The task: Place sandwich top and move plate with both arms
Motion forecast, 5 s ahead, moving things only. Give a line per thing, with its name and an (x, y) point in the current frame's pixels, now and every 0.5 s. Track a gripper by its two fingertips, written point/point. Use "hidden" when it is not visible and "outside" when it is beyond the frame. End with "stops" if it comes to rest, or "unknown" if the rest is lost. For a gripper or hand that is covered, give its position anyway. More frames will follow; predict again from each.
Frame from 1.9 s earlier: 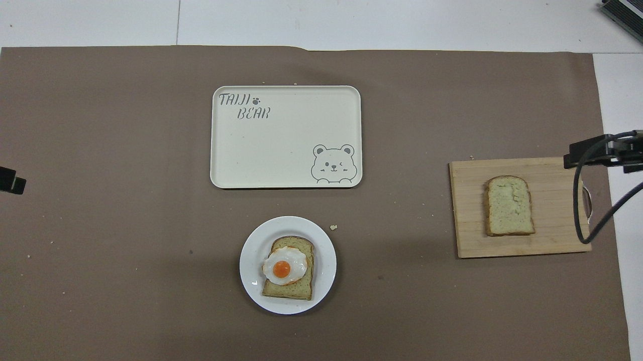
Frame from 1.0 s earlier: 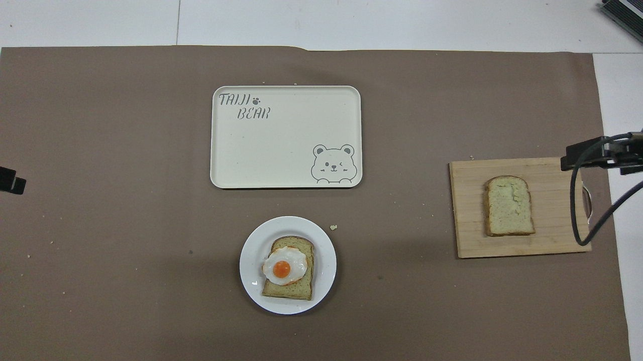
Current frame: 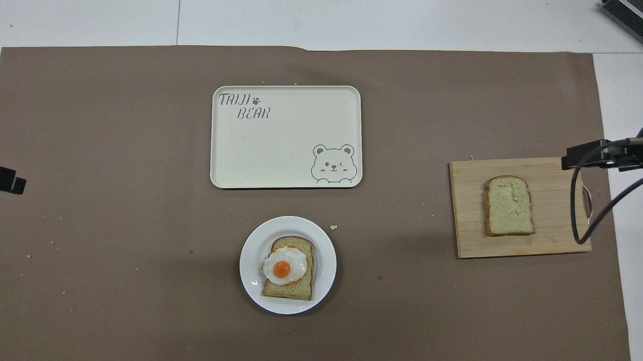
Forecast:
plain bread slice: (509, 206) (509, 206) (509, 206) (509, 206) (509, 206) (509, 206) (509, 206) (509, 205) (506, 200) (405, 215) (342, 236)
robot's right gripper: (622, 164)/(567, 163) (628, 166)/(577, 169) (608, 172)/(565, 178) (578, 182)/(542, 186) (561, 192)/(527, 195) (548, 203)/(521, 204) (532, 205)/(523, 205) (537, 201)/(534, 201) (511, 201)/(509, 201) (425, 213)/(422, 213) (361, 233)/(359, 233)

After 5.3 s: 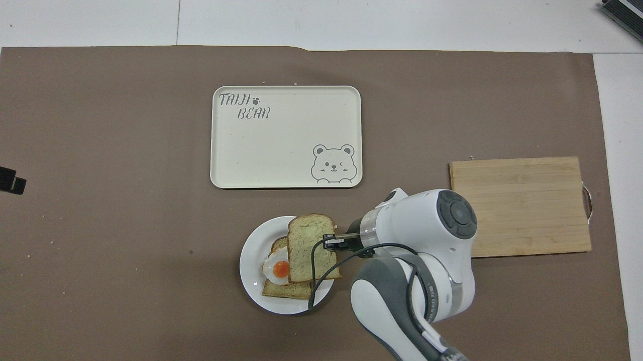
plain bread slice: (313, 248) (281, 264) (281, 260) (282, 260) (282, 260) (282, 260) (282, 260) (282, 260) (288, 259) (288, 252) (262, 213)
round white plate: (287, 265) (287, 265) (287, 265) (287, 265) (287, 265) (287, 265) (287, 265) (287, 265) (290, 265) (286, 259) (261, 221)
bread slice with fried egg: (288, 268) (288, 268) (288, 268) (288, 268) (288, 268) (288, 268) (288, 268) (288, 268) (291, 268) (287, 263) (263, 223)
robot's left gripper: (21, 191)/outside (21, 191)/outside (21, 197)/outside (44, 218)/outside (150, 238)/(112, 230) (214, 253)/(185, 247) (235, 272)/(217, 267) (263, 267)/(248, 265) (259, 268)/(257, 268) (258, 269)/(256, 268) (213, 224)/(212, 225)
robot's right gripper: (333, 249)/(330, 249) (307, 262)/(302, 262) (336, 247)/(305, 244) (390, 216)/(352, 216) (483, 167)/(438, 167) (586, 160)/(533, 162) (621, 167)/(565, 168) stops

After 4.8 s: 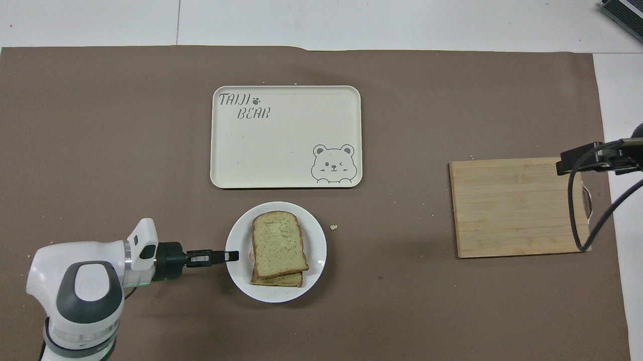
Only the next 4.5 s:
plain bread slice: (278, 244) (242, 174) (247, 124) (265, 116) (292, 123) stops
round white plate: (275, 252) (243, 182) (247, 131) (264, 123) (291, 130) stops
bread slice with fried egg: (277, 255) (246, 184) (252, 134) (269, 126) (294, 132) stops
robot's left gripper: (236, 253)/(235, 253) (203, 187)/(203, 187) (217, 143)/(217, 144) (257, 144)/(256, 145) (254, 134)/(244, 141) (206, 121)/(182, 128) (128, 129)/(90, 124) (65, 154)/(15, 142) (44, 185)/outside (41, 187)/outside

